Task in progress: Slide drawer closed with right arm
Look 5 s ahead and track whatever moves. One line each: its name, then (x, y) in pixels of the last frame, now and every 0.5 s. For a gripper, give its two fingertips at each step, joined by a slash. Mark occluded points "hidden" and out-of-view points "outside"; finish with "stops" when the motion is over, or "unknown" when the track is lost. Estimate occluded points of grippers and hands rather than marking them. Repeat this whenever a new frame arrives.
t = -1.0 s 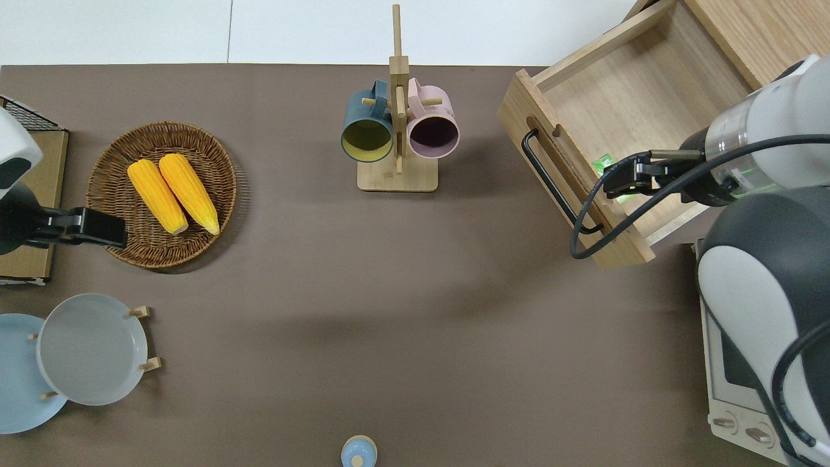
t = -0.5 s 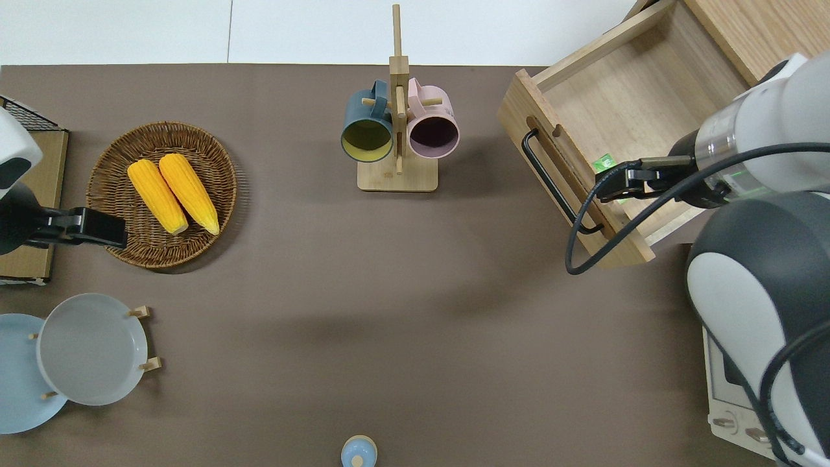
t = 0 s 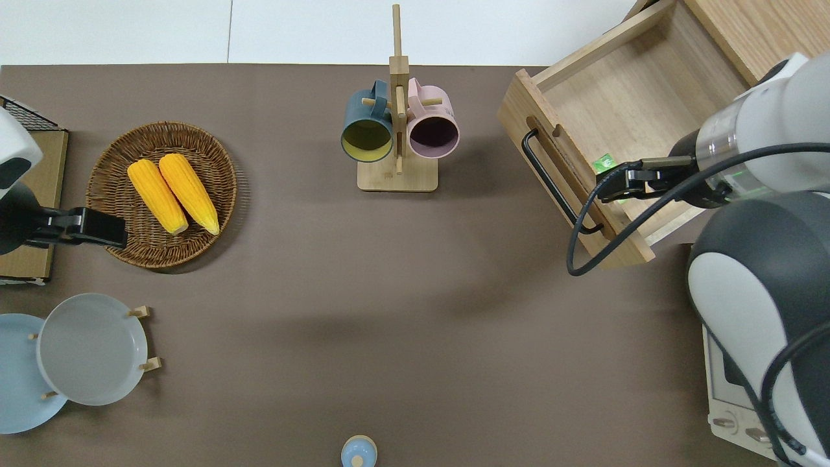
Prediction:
wooden drawer with black handle: (635, 136) (635, 136) (635, 136) (635, 136) (635, 136) (635, 136) (635, 136) (635, 136) (637, 135) (655, 124) (693, 101)
right gripper: (597, 178)/(600, 198) (618, 179)/(622, 197) (599, 185)/(604, 204) (559, 201)/(563, 219) (533, 207)/(540, 225) (532, 199)/(543, 217) (535, 192)/(547, 209) (542, 185)/(553, 202) (554, 174)/(565, 191) (571, 162)/(582, 178) (610, 137)/(621, 154)

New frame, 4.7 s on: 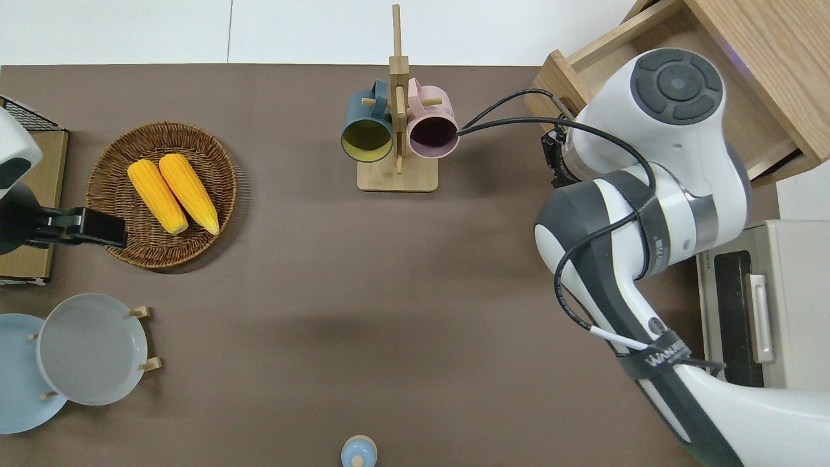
wooden drawer with black handle: (669, 115) (714, 89) (736, 75) (757, 63) (770, 55) stops
right gripper: (585, 152)/(597, 169) (631, 124)/(643, 141) (655, 113)/(666, 130) (677, 103)/(688, 121) (683, 99)/(694, 117) (651, 110)/(660, 129) (593, 135)/(601, 153) (572, 153)/(578, 172) (588, 178)/(593, 196) (605, 202)/(609, 220) (594, 203)/(597, 222)

